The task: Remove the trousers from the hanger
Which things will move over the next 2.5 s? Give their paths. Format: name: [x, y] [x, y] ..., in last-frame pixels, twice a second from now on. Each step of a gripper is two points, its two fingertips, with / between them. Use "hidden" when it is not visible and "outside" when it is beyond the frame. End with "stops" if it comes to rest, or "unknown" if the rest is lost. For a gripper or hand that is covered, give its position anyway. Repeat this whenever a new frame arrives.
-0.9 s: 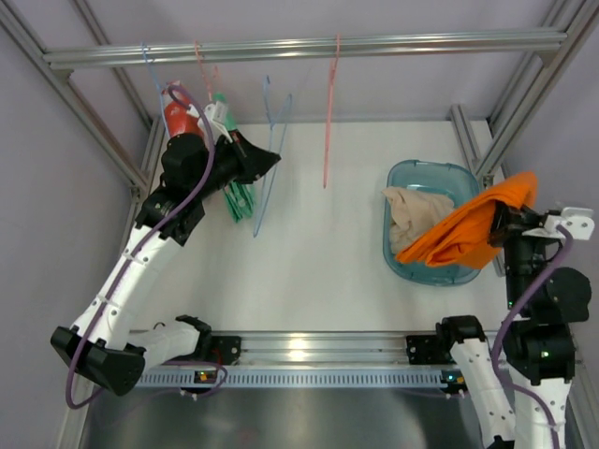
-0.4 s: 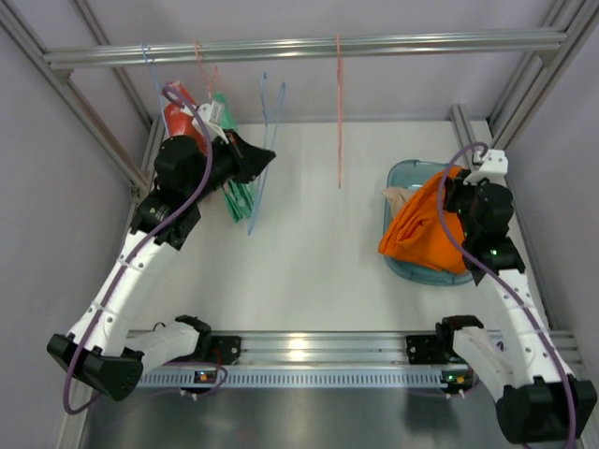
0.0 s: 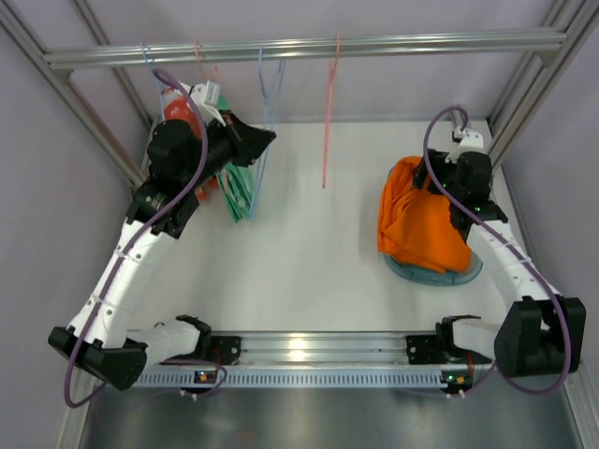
light blue hanger: [267, 133] [284, 110] [299, 110] [309, 112] stops
robot's left gripper: [273, 134]/[273, 134] [293, 107]/[293, 107] [307, 108]/[308, 108] [289, 123]/[312, 121] [262, 128]/[291, 136] [207, 143]/[243, 150]
robot's right gripper: [416, 169]/[442, 172] [423, 154]/[458, 158] [434, 153]/[471, 155] [431, 151]/[468, 152] [419, 158]/[453, 153] [402, 190]/[431, 176]

